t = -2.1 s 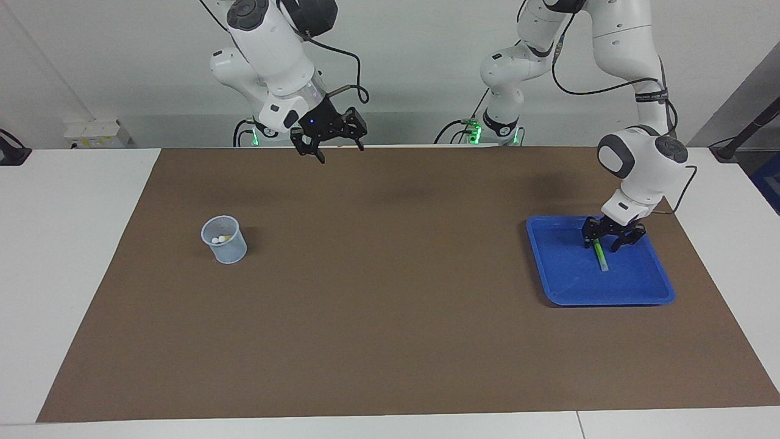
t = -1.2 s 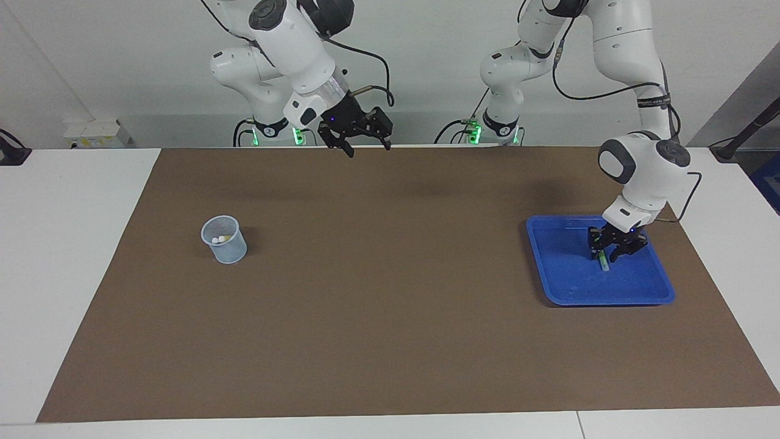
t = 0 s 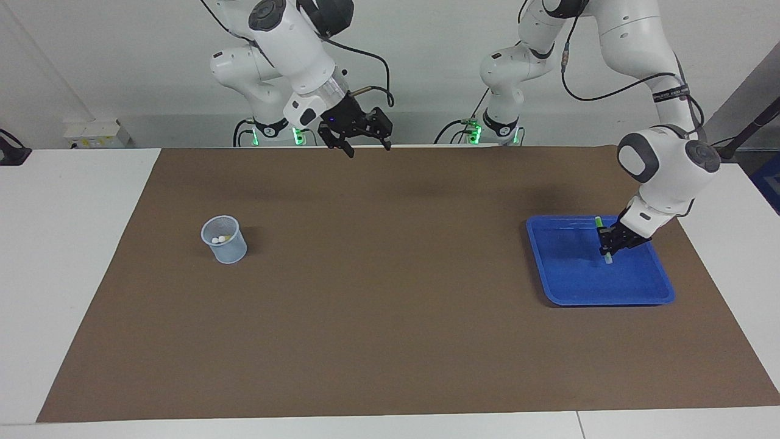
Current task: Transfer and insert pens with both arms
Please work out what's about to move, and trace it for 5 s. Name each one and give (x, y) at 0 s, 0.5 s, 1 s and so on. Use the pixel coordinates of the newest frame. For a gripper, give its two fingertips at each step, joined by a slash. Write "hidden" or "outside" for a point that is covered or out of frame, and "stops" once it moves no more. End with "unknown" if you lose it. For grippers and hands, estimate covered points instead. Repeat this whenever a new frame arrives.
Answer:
green pen: (603, 239) (597, 222) (574, 205) (552, 186) (519, 165) (492, 155) (465, 148) stops
robot's left gripper: (604, 253)/(610, 253) (602, 236)/(607, 234) (584, 221)/(587, 218) (564, 201)/(564, 197) (529, 179)/(528, 175) (500, 167)/(499, 163) (475, 159)/(473, 155) (467, 158)/(465, 154) (471, 160)/(469, 156) stops
robot's right gripper: (354, 155)/(388, 148) (354, 155)/(388, 148) (356, 154)/(389, 147) (363, 153)/(395, 148) (383, 147)/(413, 142) (409, 141)/(437, 133) (437, 145)/(464, 136) (446, 147)/(472, 139) (452, 149)/(466, 146) stops

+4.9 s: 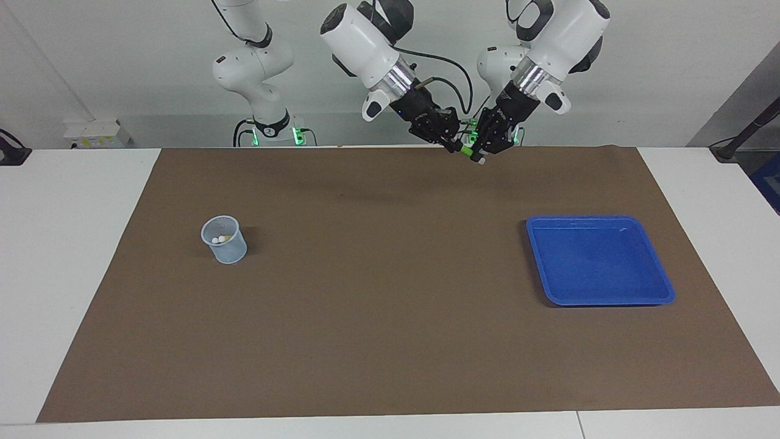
green pen: (463, 149) (438, 153) (376, 167) (308, 166) (246, 180) (218, 210) (217, 217) (219, 224) (223, 239) stops
robot's left gripper: (474, 160)/(471, 156) (476, 164)/(466, 143) (475, 163)/(469, 142) (496, 158)/(503, 142) (546, 154)/(564, 146) (576, 149)/(602, 142) (577, 153)/(608, 146) (582, 158)/(615, 153) (591, 161)/(629, 156) (590, 162)/(630, 158) (582, 165)/(622, 162)
robot's right gripper: (456, 150)/(461, 148) (439, 156)/(445, 154) (384, 174)/(390, 171) (310, 172)/(316, 169) (243, 183)/(249, 179) (213, 212)/(219, 207) (215, 214)/(221, 210) (215, 220)/(222, 216) (202, 224)/(226, 210) (196, 180)/(235, 159) (205, 154)/(247, 137)

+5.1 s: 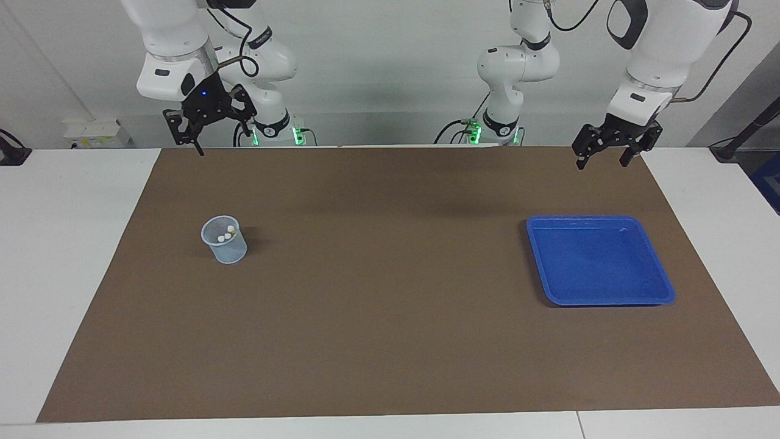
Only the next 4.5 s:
robot's right gripper: (203, 152)/(246, 135) (212, 168)/(254, 151) (215, 169)/(258, 153) (212, 170)/(256, 155) (201, 170)/(246, 157) (203, 169)/(248, 158) (203, 168)/(249, 159) (204, 167)/(249, 159) (191, 166)/(237, 161) (161, 167)/(207, 165)

